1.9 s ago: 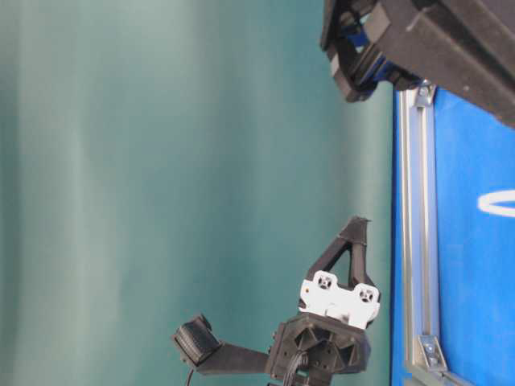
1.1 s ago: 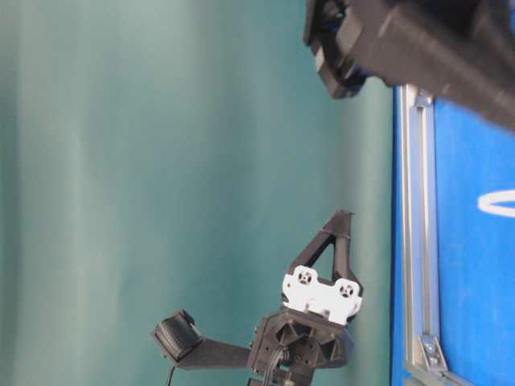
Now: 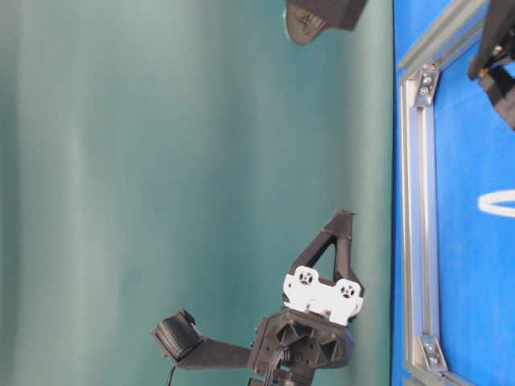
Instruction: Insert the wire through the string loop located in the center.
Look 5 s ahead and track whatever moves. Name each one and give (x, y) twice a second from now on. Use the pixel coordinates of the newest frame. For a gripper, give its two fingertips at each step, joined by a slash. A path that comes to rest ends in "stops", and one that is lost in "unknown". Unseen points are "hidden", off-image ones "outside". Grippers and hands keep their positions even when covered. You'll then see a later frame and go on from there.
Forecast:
black wire with USB plug: hidden hidden hidden hidden hidden hidden hidden hidden (500, 129) (503, 135) (507, 142)
left gripper: (344, 210)/(350, 212) (344, 210)/(350, 212) (348, 212)/(354, 214) (349, 212)/(355, 215) (350, 212)/(355, 215) (351, 213)/(357, 216) (353, 215)/(359, 217) stops
right gripper: outside outside outside outside outside outside outside outside (489, 65)/(498, 60) (494, 73)/(503, 68) (500, 80)/(508, 75)

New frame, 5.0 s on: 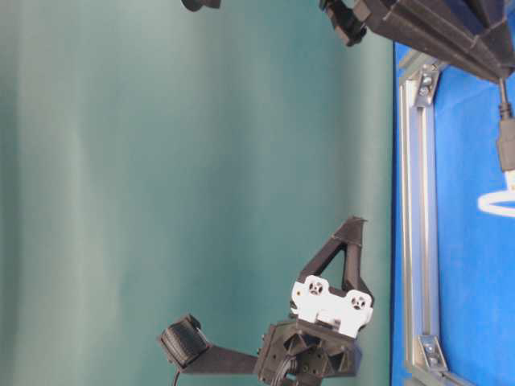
black wire with USB plug: (507, 142) (507, 142) (507, 142) (507, 142) (507, 184) (508, 217) (510, 233) (512, 249) (513, 259) stops
left gripper: (356, 217)/(362, 220) (356, 217)/(362, 220) (356, 217)/(362, 220) (359, 218)/(364, 220) (362, 218)/(367, 221) (371, 222)/(378, 226) (391, 231)/(399, 236) (410, 240)/(420, 245) (420, 242)/(431, 248) (437, 251)/(451, 257) (451, 252)/(488, 261)
right gripper: (500, 80)/(508, 75) (500, 80)/(508, 75) (500, 80)/(508, 75) (500, 80)/(508, 75) (501, 135)/(510, 130) (504, 173)/(511, 167) (508, 179)/(513, 173) (512, 184)/(513, 179) (513, 188)/(513, 183) stops

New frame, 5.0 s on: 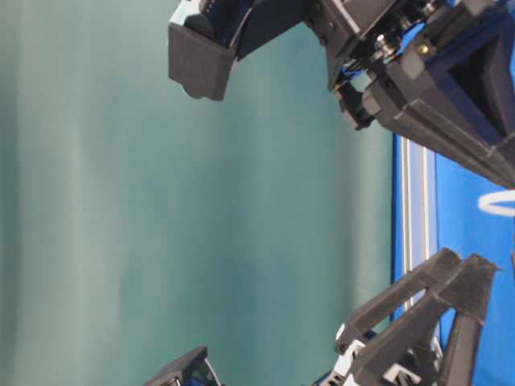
black wire with USB plug: (513, 259) (513, 257) (513, 250) (513, 243) (513, 240) (513, 241) (513, 245) (512, 249) hidden hidden hidden
left gripper: (451, 252)/(489, 261) (500, 256)/(513, 274) (507, 254)/(513, 271) (513, 252)/(513, 268) (513, 251)/(513, 266) (513, 252)/(513, 267) (513, 263)/(513, 273) (513, 273)/(513, 280) outside outside outside
right gripper: (513, 188)/(513, 183) (513, 188)/(513, 183) (513, 188)/(513, 183) (513, 188)/(513, 183) (513, 188)/(513, 183) (513, 188)/(513, 179) (508, 187)/(513, 165) (503, 185)/(513, 150) (495, 179)/(513, 138) (485, 170)/(513, 128) (475, 161)/(513, 118)

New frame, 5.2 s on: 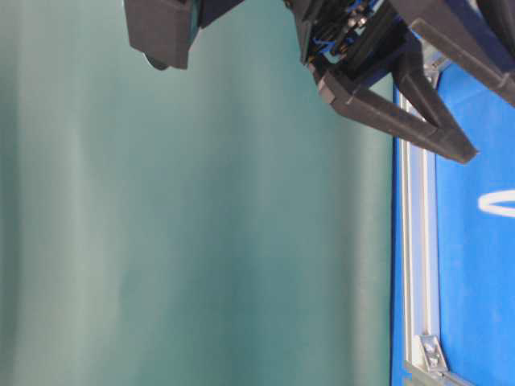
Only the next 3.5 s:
right gripper: (472, 157)/(513, 113) (470, 155)/(513, 111) (397, 138)/(460, 90) (346, 121)/(391, 71) (346, 121)/(389, 71) (346, 121)/(389, 71) stops

